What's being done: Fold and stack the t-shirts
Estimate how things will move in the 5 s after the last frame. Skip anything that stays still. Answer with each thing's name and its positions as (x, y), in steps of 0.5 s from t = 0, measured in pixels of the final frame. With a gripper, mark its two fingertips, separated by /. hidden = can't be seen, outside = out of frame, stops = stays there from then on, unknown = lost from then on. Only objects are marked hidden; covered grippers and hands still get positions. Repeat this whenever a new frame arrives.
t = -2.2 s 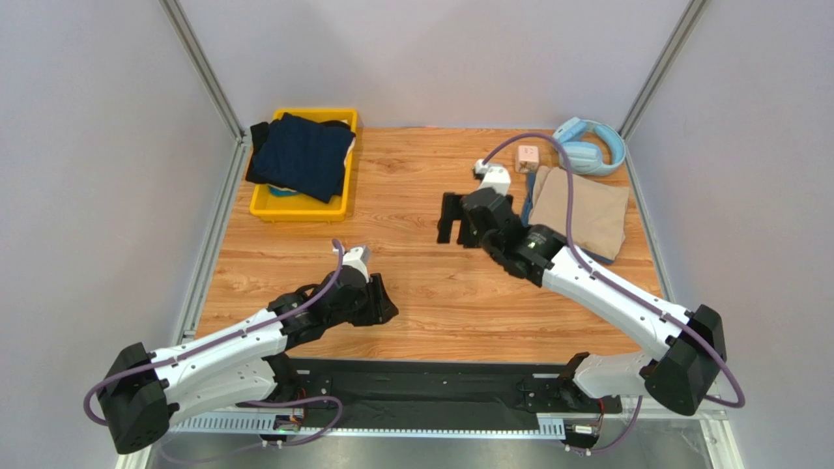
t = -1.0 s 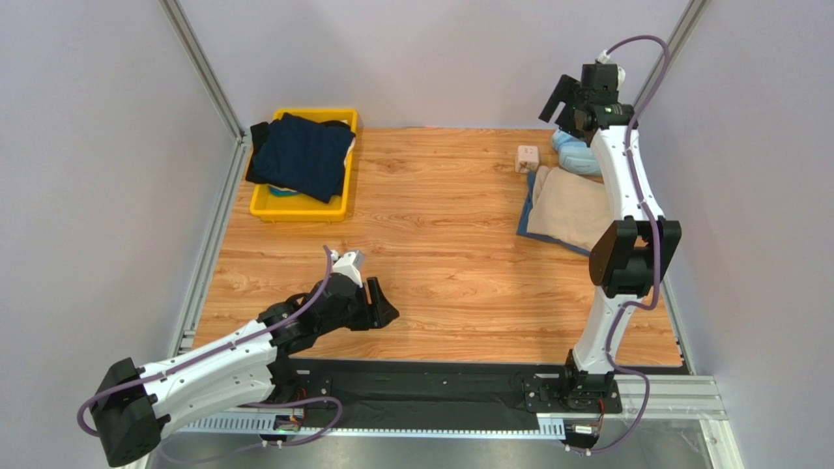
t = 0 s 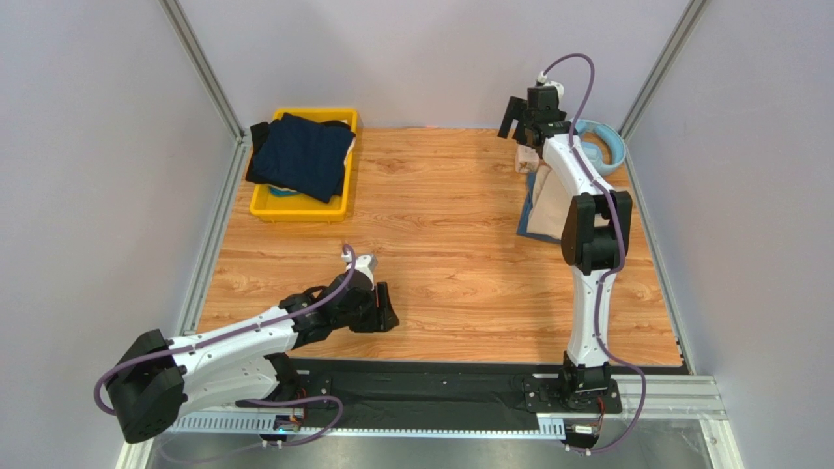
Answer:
small pink cube: (526, 158) (526, 158) (525, 160) (517, 161) (475, 170) (417, 233) (355, 280) (325, 288) hidden (304, 277) (322, 253)
robot's left gripper: (381, 321)/(398, 320) (381, 322)/(398, 322) (382, 322)/(399, 322) (383, 324)/(400, 324) (372, 314)/(389, 313) (318, 270)/(340, 263) (313, 273)/(330, 268) (292, 290)/(310, 284) (292, 294)/(308, 288) (292, 298)/(308, 292) (297, 302)/(312, 296)
robot's right gripper: (507, 133)/(539, 142) (514, 140)/(545, 151) (516, 154)/(545, 165) (513, 157)/(530, 164) (462, 169)/(480, 172) (410, 229)/(429, 226) (339, 294)/(357, 283) (299, 286)/(316, 276) (292, 282)/(311, 270) (287, 268)/(312, 253) (434, 143)/(463, 144)

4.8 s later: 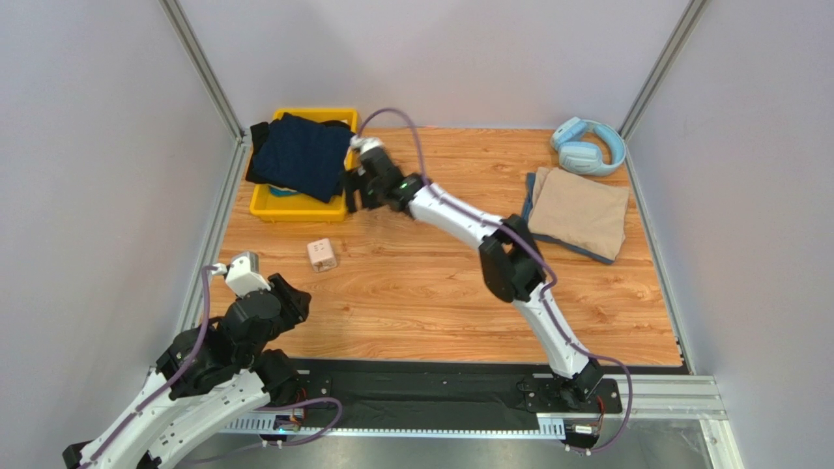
robot's left gripper: (293, 300)/(309, 293) (301, 301)/(317, 295) (305, 305)/(322, 299) (309, 307)/(325, 301) (311, 307)/(327, 301) (314, 307)/(331, 301) (317, 305)/(334, 300) stops
robot's right gripper: (350, 203)/(377, 195) (489, 122)/(519, 128) (578, 119)/(607, 134) (591, 149)/(618, 165) (580, 145)/(607, 159) (583, 141)/(611, 156) (594, 139)/(622, 156) (591, 141)/(614, 163) (609, 125)/(621, 155) (610, 127)/(609, 158) (601, 132)/(596, 162)

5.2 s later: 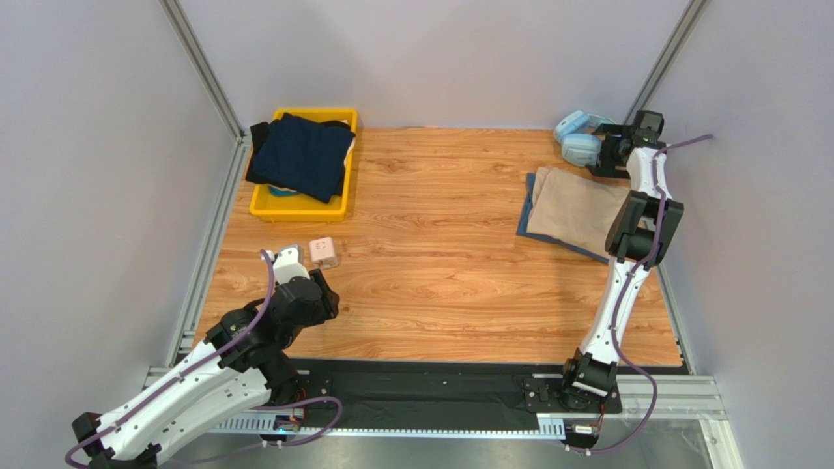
light blue headphones: (588, 138) (586, 134) (566, 130) (506, 141) (435, 167) (393, 217) (344, 269) (316, 281) (322, 271) (333, 253) (324, 258)
robot's left gripper: (321, 300)/(337, 295) (322, 299)/(338, 295) (323, 301)/(338, 297) (306, 306)/(322, 299) (274, 311)/(292, 299) (253, 287)/(270, 272) (260, 293)/(280, 279) (262, 296)/(279, 281) (265, 299)/(281, 285) stops
robot's right gripper: (597, 136)/(591, 166) (586, 152)/(585, 160) (575, 152)/(574, 161) (503, 165)/(505, 174) (456, 182)/(460, 190) (415, 230)/(423, 233) (374, 260)/(384, 258) (343, 276)/(352, 272) (356, 259)/(365, 255) (362, 251)/(372, 248) (350, 256)/(364, 253)

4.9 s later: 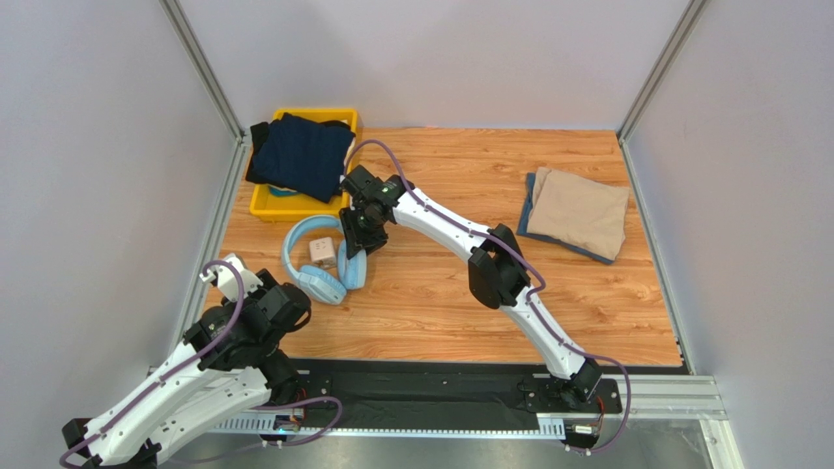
small pink cube: (322, 253) (322, 253) (322, 253) (322, 253) (318, 253) (305, 256) (294, 261) hidden hidden (287, 264) (287, 264)
light blue headphones: (325, 258) (319, 258) (324, 259) (326, 259) (319, 262) (302, 268) (290, 273) stops
robot's left gripper: (266, 303)/(283, 291) (266, 305)/(282, 293) (269, 303)/(287, 291) (270, 303)/(287, 292) (271, 303)/(287, 293) (271, 304)/(288, 294) (271, 304)/(288, 294) (294, 263)/(314, 258) (328, 207)/(349, 205) (285, 199)/(305, 193) (282, 194)/(301, 186)
robot's right gripper: (352, 256)/(365, 254) (339, 255)/(361, 252) (342, 254)/(375, 248) (388, 232)/(388, 232) (383, 234)/(383, 234) (342, 260)/(342, 260) (323, 252)/(324, 252) (383, 242)/(408, 234) (417, 245)/(442, 239) (427, 265)/(450, 260) (429, 267)/(452, 262)

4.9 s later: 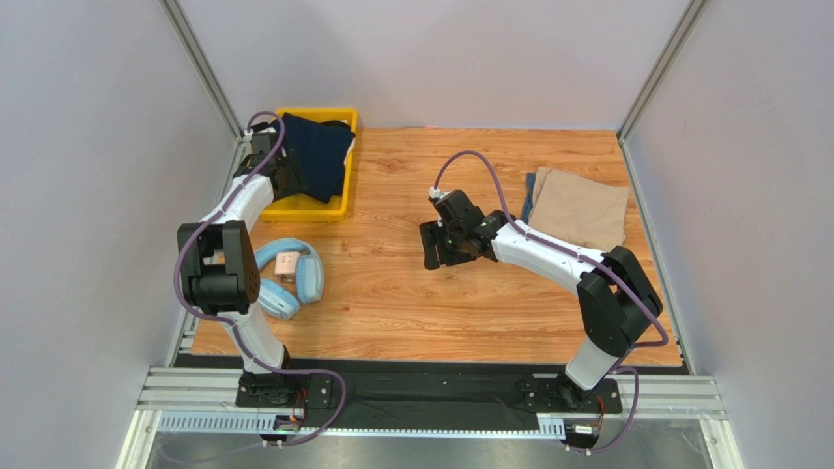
navy t-shirt: (304, 156) (305, 156) (309, 156) (309, 156) (311, 153) (318, 151) (411, 145) (423, 263) (418, 276) (413, 276) (411, 273)
robot's left gripper: (283, 194)/(302, 186) (281, 191)/(300, 183) (281, 175)/(300, 168) (291, 175)/(291, 175) (290, 163)/(290, 163) (318, 119)/(318, 119) (393, 117)/(393, 117) (420, 285)/(420, 285) (385, 296)/(400, 296) (371, 282)/(389, 283) (362, 283)/(380, 284)
robot's right gripper: (427, 266)/(450, 260) (431, 269)/(453, 263) (431, 272)/(453, 266) (431, 274)/(453, 269) (431, 273)/(453, 267) (459, 240)/(481, 238) (486, 224)/(507, 226) (491, 216)/(518, 221) (471, 246)/(499, 253) (447, 259)/(473, 264) (448, 268)/(448, 268)

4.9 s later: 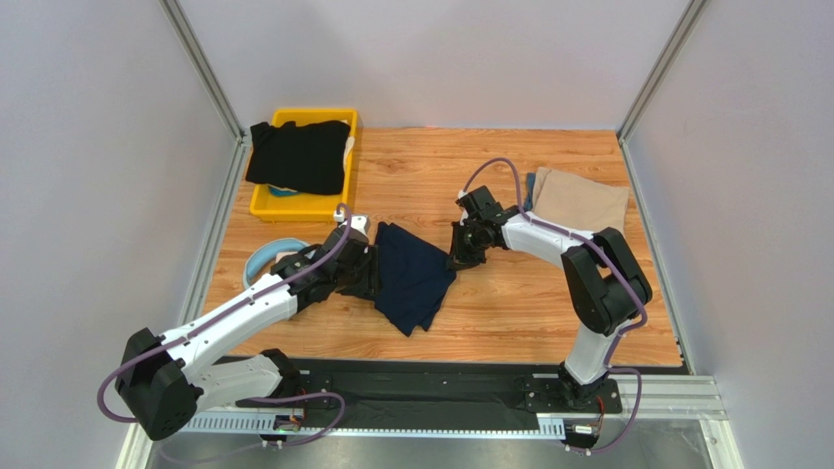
navy t-shirt: (409, 276) (425, 238) (444, 213) (447, 270) (446, 274) (447, 275) (447, 276) (447, 276) (447, 276) (452, 268) (465, 205)
robot's left gripper: (362, 283)/(381, 284) (338, 279)/(357, 278) (316, 274)/(336, 270) (325, 260)/(344, 257) (328, 262)/(346, 260) (332, 264)/(350, 262) (330, 273)/(348, 271) stops
robot's right gripper: (448, 269)/(448, 269) (457, 173)/(457, 173) (461, 222)/(461, 222) (480, 322)/(480, 322) (455, 347)/(473, 346) (452, 262)/(483, 260) (463, 249)/(494, 248) (458, 234)/(487, 232) (473, 232)/(477, 231) (475, 213)/(475, 213) (475, 150)/(475, 150)

